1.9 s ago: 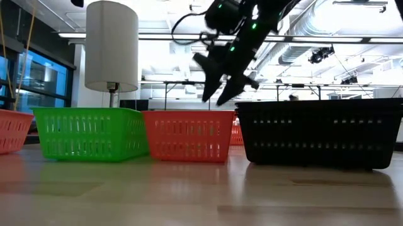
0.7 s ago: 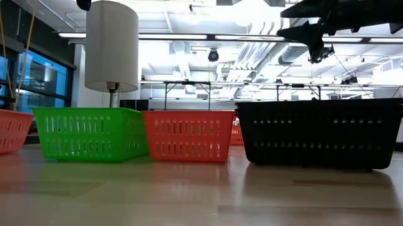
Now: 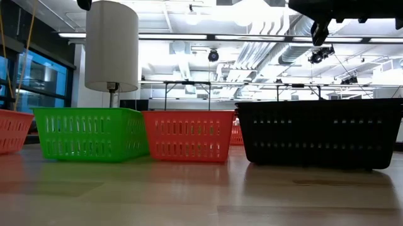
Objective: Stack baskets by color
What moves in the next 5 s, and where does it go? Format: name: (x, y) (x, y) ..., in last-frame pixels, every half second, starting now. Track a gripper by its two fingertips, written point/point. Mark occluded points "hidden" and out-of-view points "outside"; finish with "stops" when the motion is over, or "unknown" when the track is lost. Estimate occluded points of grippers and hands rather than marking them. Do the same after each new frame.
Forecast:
green plastic basket: (91, 134) (91, 134) (91, 134) (91, 134) (91, 134) (76, 133) (114, 90) (165, 36) (177, 66) (176, 108) (175, 110)
robot's left gripper: outside outside (128, 32)/(126, 10) (85, 95)/(102, 89) (84, 135)/(107, 130) (80, 139)/(82, 139) (104, 67)/(104, 67) (167, 25)/(167, 25) (178, 79)/(178, 79) (176, 101)/(176, 101) (174, 103)/(174, 103)

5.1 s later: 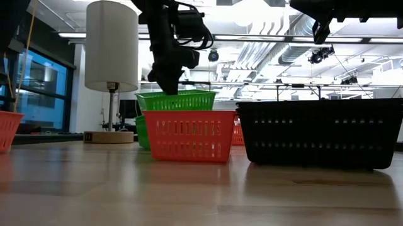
green plastic basket: (176, 110) (173, 117) (173, 117) (173, 117) (173, 117) (174, 117) (174, 122) (173, 129) stops
robot's left gripper: (174, 103)/(174, 103) (172, 104)/(175, 103) (177, 81)/(183, 77) (184, 54)/(189, 52) (196, 56)/(196, 56) (178, 83)/(178, 83) (173, 104)/(173, 104) (179, 35)/(179, 35) outside outside (133, 4)/outside

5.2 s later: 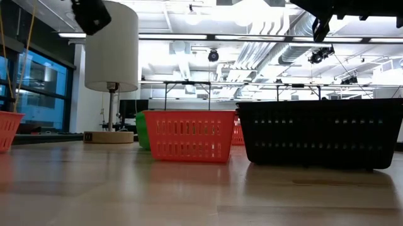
red plastic basket: (190, 136) (190, 136) (190, 136) (190, 136) (190, 136) (190, 136) (190, 136) (191, 136) (189, 136) (174, 136) (165, 135)
red plastic basket: (6, 131) (6, 131) (6, 131) (6, 129) (30, 100) (164, 8) (189, 8) (196, 47) (189, 101) (171, 107) (163, 118)
stack of black baskets: (320, 133) (320, 133) (320, 133) (320, 133) (320, 133) (320, 133) (320, 133) (324, 133) (329, 134) stops
robot's left gripper: (109, 15)/outside (8, 70)/outside (10, 118)/outside (3, 133)/outside (25, 107)/(22, 107) (167, 2)/(167, 2) (181, 10)/(181, 10) (178, 64)/(178, 64) (172, 98)/(172, 98) (157, 99)/(157, 99) (156, 101)/(156, 101)
robot's right gripper: outside (291, 0)/(291, 0) (290, 2)/(290, 2) (290, 2)/(290, 2) (290, 2)/(290, 2) (290, 3)/(290, 3) (291, 8)/(291, 8) (291, 9)/(291, 9) (291, 14)/(291, 14) (291, 18)/(291, 18) (291, 18)/(291, 18)

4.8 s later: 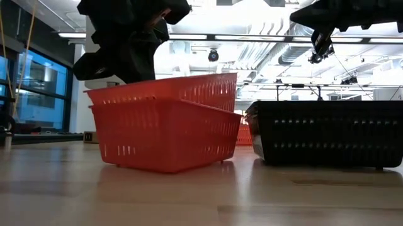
red plastic basket: (162, 111) (165, 128) stops
red plastic basket: (252, 132) (252, 132) (252, 132) (252, 132) (252, 132) (252, 132) (252, 132) (252, 132) (251, 129) (248, 62) (256, 12)
robot's left gripper: (154, 102)/(154, 102) (152, 104)/(159, 99) (174, 12)/outside (146, 4)/outside outside outside outside stops
robot's right gripper: (291, 18)/(291, 18) (291, 18)/(291, 18) (290, 2)/(290, 2) outside outside (272, 30)/(273, 33) (257, 94)/(274, 100) (259, 130)/(276, 133) (267, 134)/(269, 134) (268, 73)/(268, 73) outside

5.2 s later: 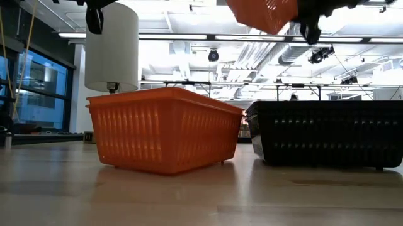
red plastic basket: (261, 6) (256, 3) (230, 14) (182, 64) (171, 62) (167, 86) (168, 97) (169, 121) stops
robot's right gripper: (271, 17)/(271, 17) (268, 11)/(268, 11) (239, 13)/(239, 13) (212, 73)/(212, 73) (218, 79)/(218, 79) (218, 93)/(218, 93) (217, 92)/(219, 94) (255, 70)/(261, 76) (259, 55)/(267, 73) (229, 105)/(230, 106) (204, 120)/(204, 120)

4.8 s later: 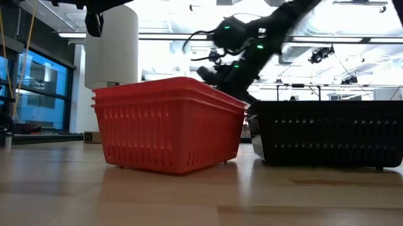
green plastic basket: hidden (127, 127) (126, 127) (126, 127) (126, 127) (126, 127) (126, 127) (126, 127) (116, 126) (89, 125) (60, 124)
green plastic basket: hidden (127, 132) (126, 132) (126, 132) (126, 132) (126, 132) (126, 132) (126, 132) (116, 131) (89, 131) (60, 131)
red plastic basket: (169, 135) (169, 135) (169, 135) (169, 135) (169, 135) (188, 135) (205, 135) (212, 134) stops
red plastic basket: (169, 128) (169, 128) (169, 128) (169, 128) (169, 128) (188, 129) (205, 130) (212, 131) stops
red plastic basket: (169, 121) (169, 121) (169, 121) (169, 121) (169, 121) (188, 123) (205, 125) (212, 126) stops
robot's right gripper: (212, 119)/(212, 119) (181, 118)/(181, 118) (158, 89)/(158, 89) (263, 67)/(263, 67) (208, 68)/(208, 68) (224, 112)/(224, 112) (218, 111)/(218, 111) (182, 102)/(182, 102) (157, 120)/(157, 120) (115, 109)/(115, 109) (176, 86)/(176, 86)

